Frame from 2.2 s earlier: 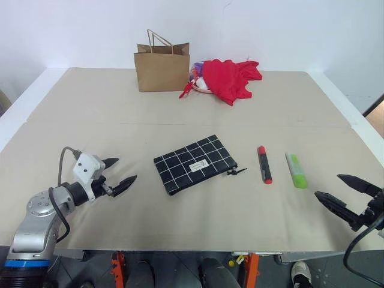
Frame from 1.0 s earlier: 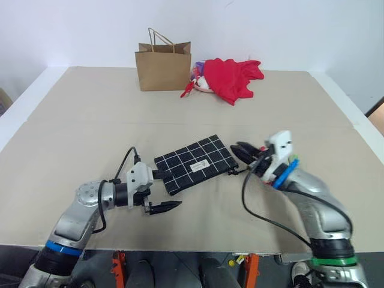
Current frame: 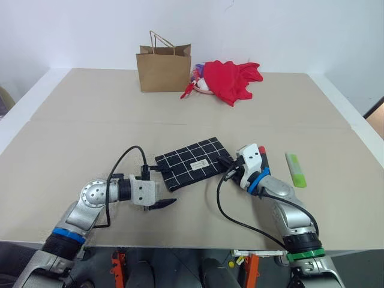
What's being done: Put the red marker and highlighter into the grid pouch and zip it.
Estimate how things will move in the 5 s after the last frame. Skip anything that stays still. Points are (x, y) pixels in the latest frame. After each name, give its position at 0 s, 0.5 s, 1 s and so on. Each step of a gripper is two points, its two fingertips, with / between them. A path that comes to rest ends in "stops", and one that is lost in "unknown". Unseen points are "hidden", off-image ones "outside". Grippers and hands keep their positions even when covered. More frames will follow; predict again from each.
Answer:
black grid pouch: (194, 164) (197, 161) (199, 158) (202, 157) (205, 158) (206, 158) (209, 160) (215, 160) (219, 160) (219, 160) (214, 158)
left gripper: (172, 169)/(177, 199) (186, 168)/(187, 181) (191, 167)/(190, 171) (194, 165)/(191, 167) (195, 163)/(192, 166) (195, 163)/(192, 166) (197, 163)/(193, 167) (200, 163)/(197, 166) (203, 163)/(200, 166) (203, 162)/(200, 165) (200, 161)/(197, 164)
right gripper: (217, 159)/(220, 157) (219, 159)/(221, 157) (229, 159)/(241, 149) (236, 166)/(256, 148) (236, 179)/(252, 160) (242, 173)/(247, 165) (230, 167)/(233, 165) (203, 165)/(206, 163) (197, 165)/(204, 159) (240, 172)/(264, 155) (257, 172)/(283, 167)

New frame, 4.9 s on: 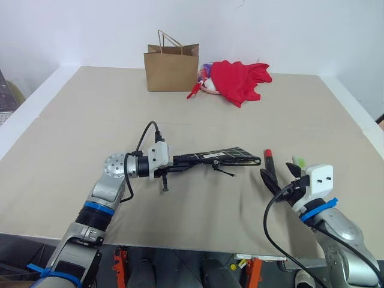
black grid pouch: (215, 159) (215, 160) (215, 161) (216, 163) (217, 163) (218, 165) (220, 166) (224, 167) (225, 168) (222, 169) (221, 169)
red and black marker: (267, 166) (266, 170) (264, 174) (262, 178) (261, 177) (263, 176) (254, 173) (238, 169) (232, 168) stops
left gripper: (201, 161)/(198, 164) (200, 162)/(197, 164) (200, 163)/(197, 165) (200, 164)/(197, 166) (201, 167)/(198, 169) (201, 168)/(198, 171) (203, 169)/(200, 172) (207, 171)/(204, 174) (207, 172)/(205, 174) (205, 172)/(203, 174) (204, 171)/(201, 174)
right gripper: (260, 170)/(286, 163) (262, 177)/(281, 170) (269, 182)/(279, 174) (275, 188)/(278, 178) (275, 186)/(278, 176) (276, 185)/(279, 174) (268, 186)/(271, 171) (252, 190)/(256, 166) (257, 191)/(265, 167) (277, 181)/(299, 174) (288, 170)/(309, 168)

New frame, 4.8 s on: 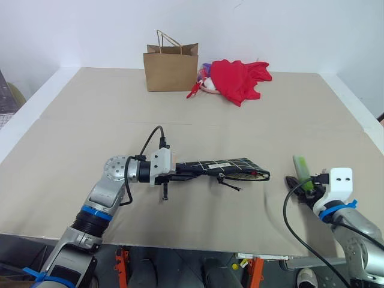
black grid pouch: (221, 170) (220, 169) (222, 170) (223, 170) (223, 169) (225, 168) (225, 170) (221, 170) (215, 169) (214, 171) (215, 175)
green highlighter: (304, 173) (300, 152) (275, 181) (271, 187) (251, 180) (227, 171) (221, 171) hidden hidden hidden hidden
left gripper: (205, 172)/(202, 174) (204, 171)/(201, 174) (205, 171)/(202, 174) (206, 172)/(203, 174) (208, 172)/(205, 174) (208, 171)/(206, 174) (207, 171)/(204, 174) (204, 171)/(201, 174) (198, 171)/(195, 173) (190, 164)/(190, 173) (175, 149)/(184, 173)
right gripper: (286, 177)/(310, 176) (292, 160)/(308, 156) (277, 192)/(283, 179) (276, 198)/(280, 184) (256, 190)/(260, 176) (240, 194)/(244, 166) (230, 199)/(234, 163) (240, 194)/(244, 168) (263, 185)/(265, 175) (282, 181)/(288, 175) (280, 179)/(300, 168)

